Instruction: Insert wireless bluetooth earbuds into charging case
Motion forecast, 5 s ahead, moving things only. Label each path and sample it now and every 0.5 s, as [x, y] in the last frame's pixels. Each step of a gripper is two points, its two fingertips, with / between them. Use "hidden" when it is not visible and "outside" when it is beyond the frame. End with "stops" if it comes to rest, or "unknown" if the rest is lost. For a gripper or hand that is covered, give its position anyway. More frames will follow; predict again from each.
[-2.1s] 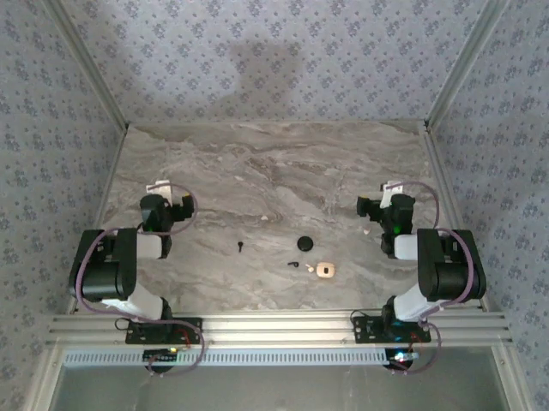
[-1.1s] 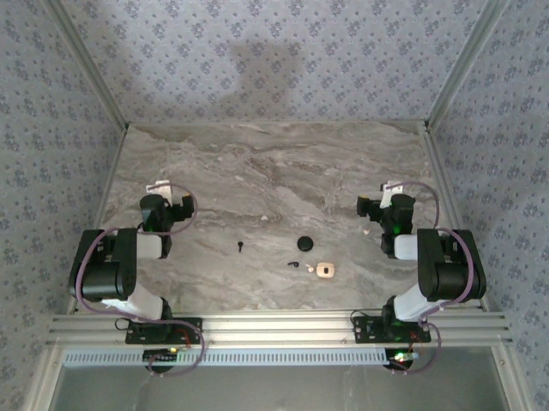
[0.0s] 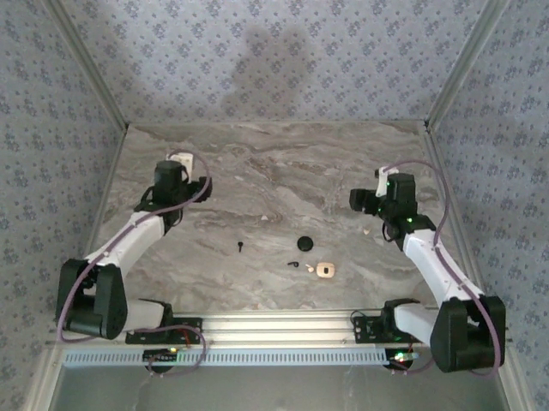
robot's left gripper: [181, 179]/[204, 180] [189, 199]/[212, 199] [192, 212]/[213, 209] [189, 212]/[209, 209] [187, 212]/[208, 208] [187, 213]/[208, 209] [188, 214]/[208, 210] [189, 214]/[208, 210] [194, 214]/[210, 211] [210, 211]/[225, 213] [223, 215]/[236, 223]
robot's right gripper: [356, 192]/[382, 193] [340, 229]/[361, 229] [320, 240]/[341, 238] [306, 237]/[328, 233] [299, 240]/[321, 235] [294, 241]/[314, 236] [295, 244]/[313, 239] [298, 245]/[312, 242] [298, 241]/[311, 239] [296, 229]/[308, 229] [290, 221]/[302, 222]

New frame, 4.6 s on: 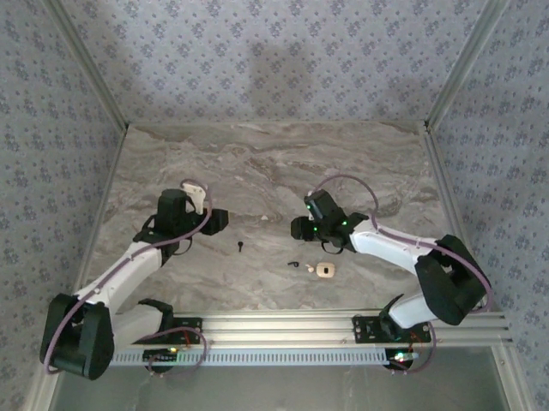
round black charging case: hidden hidden hidden hidden [261, 220] [264, 220] [272, 221] [279, 227] [280, 232] [282, 233] [284, 236]
robot's left gripper: [212, 211]/[227, 214] [226, 218]/[238, 227] [248, 225]/[256, 237] [261, 222]/[268, 235] [261, 217]/[269, 229] [263, 219]/[268, 225] [267, 219]/[269, 224] [278, 226]/[278, 232] [279, 231]/[279, 237] [280, 232]/[280, 238] [277, 225]/[279, 243]
robot's right gripper: [295, 228]/[307, 228] [290, 220]/[301, 221] [280, 212]/[290, 213] [267, 212]/[275, 213] [260, 217]/[268, 218] [259, 217]/[268, 218] [284, 211]/[299, 205] [303, 235]/[309, 217] [291, 238]/[291, 222] [285, 237]/[285, 230] [292, 235]/[292, 230]

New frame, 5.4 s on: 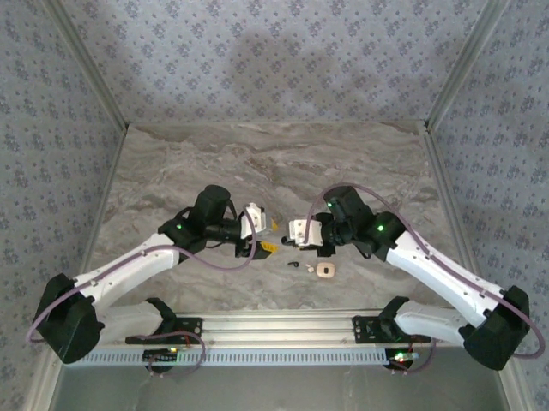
round black charging case: [290, 241] [285, 247] [288, 239] [291, 230] [294, 223] [290, 228] [286, 236] [287, 235] [291, 226] [290, 231] [289, 237]
robot's left gripper: [276, 230]/[277, 248] [278, 237]/[278, 253] [279, 235]/[279, 250] [276, 225]/[278, 243] [278, 226]/[279, 244] [280, 229]/[281, 247] [280, 225]/[282, 242] [271, 214]/[275, 230] [273, 216]/[276, 232] [278, 223]/[279, 237] [282, 229]/[282, 241]
robot's right gripper: [296, 241]/[296, 237] [290, 247]/[289, 243] [289, 242]/[288, 238] [302, 234]/[302, 230] [299, 226]/[300, 223] [296, 231]/[296, 227] [291, 240]/[291, 236] [292, 242]/[292, 238] [298, 230]/[298, 226] [296, 241]/[296, 237] [296, 245]/[295, 241]

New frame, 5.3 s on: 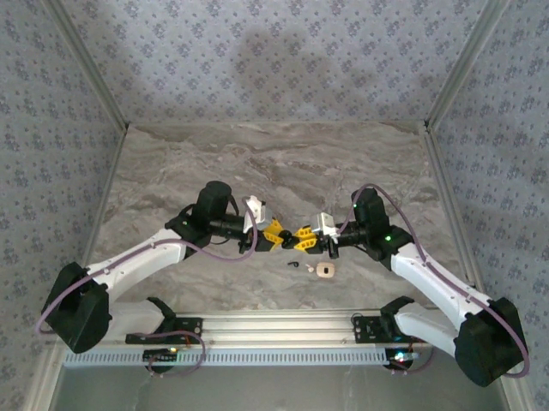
round black charging case: [288, 240] [284, 239] [280, 239] [276, 239] [274, 240] [274, 240] [274, 240] [278, 237] [284, 233] [290, 229] [289, 228]
robot's left gripper: [282, 233]/[282, 241] [282, 235]/[282, 240] [279, 233]/[279, 237] [271, 231]/[271, 234] [268, 232]/[269, 236] [268, 232]/[269, 236] [267, 229]/[268, 237] [267, 225]/[270, 239] [267, 212]/[272, 231] [273, 221]/[276, 239] [277, 222]/[278, 240]
robot's right gripper: [295, 244]/[295, 240] [295, 245]/[295, 241] [296, 248]/[295, 235] [298, 241]/[301, 228] [285, 245]/[290, 233] [277, 247]/[282, 235] [277, 246]/[278, 240] [280, 250]/[281, 244] [292, 243]/[294, 238] [296, 236]/[297, 230] [293, 237]/[294, 230]

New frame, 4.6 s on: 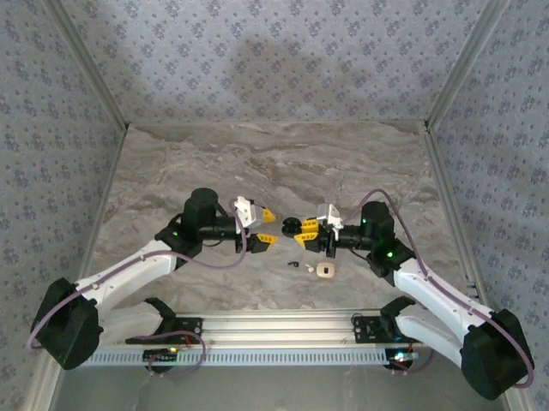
round black charging case: [292, 228] [289, 228] [286, 226] [283, 225] [281, 225] [280, 225] [279, 224] [278, 225] [277, 225] [270, 218] [239, 207]
robot's left gripper: [274, 220]/[277, 238] [277, 223]/[278, 241] [278, 226]/[279, 241] [279, 227]/[280, 239] [279, 230]/[280, 236] [277, 228]/[277, 234] [276, 229]/[276, 234] [275, 232]/[275, 236] [273, 232]/[274, 236] [269, 225]/[270, 229] [233, 211]/[236, 213]
robot's right gripper: [296, 236]/[297, 230] [293, 236]/[294, 230] [290, 235]/[291, 229] [287, 234]/[287, 228] [286, 235]/[286, 228] [287, 235]/[288, 222] [297, 235]/[301, 219] [290, 244]/[292, 226] [282, 240]/[283, 223] [287, 232]/[290, 214] [293, 207]/[306, 203]

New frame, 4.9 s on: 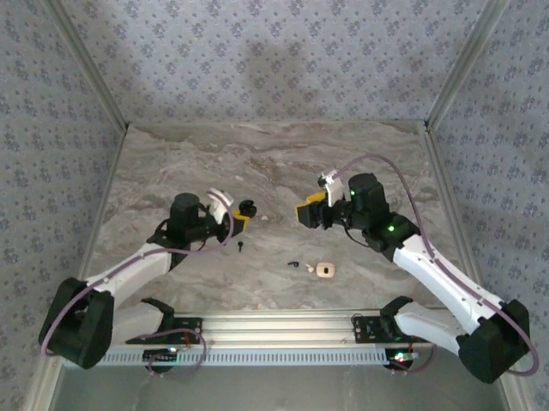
round black charging case: [247, 209] [206, 201] [191, 201] [187, 201] [187, 201] [186, 201] [186, 201] [188, 200] [191, 201] stops
robot's left gripper: [245, 216]/[247, 219] [202, 206]/[206, 206] [191, 209]/[194, 209] [189, 209]/[192, 208] [188, 209]/[191, 209] [188, 209]/[191, 209] [187, 209]/[191, 208] [188, 209]/[192, 208] [193, 209]/[196, 209] stops
robot's right gripper: [295, 208]/[307, 200] [267, 214]/[281, 215] [239, 223]/[252, 223] [236, 239]/[247, 238] [237, 242]/[246, 242] [236, 243]/[245, 242] [237, 243]/[245, 243] [239, 243]/[245, 243] [244, 244]/[250, 244] stops

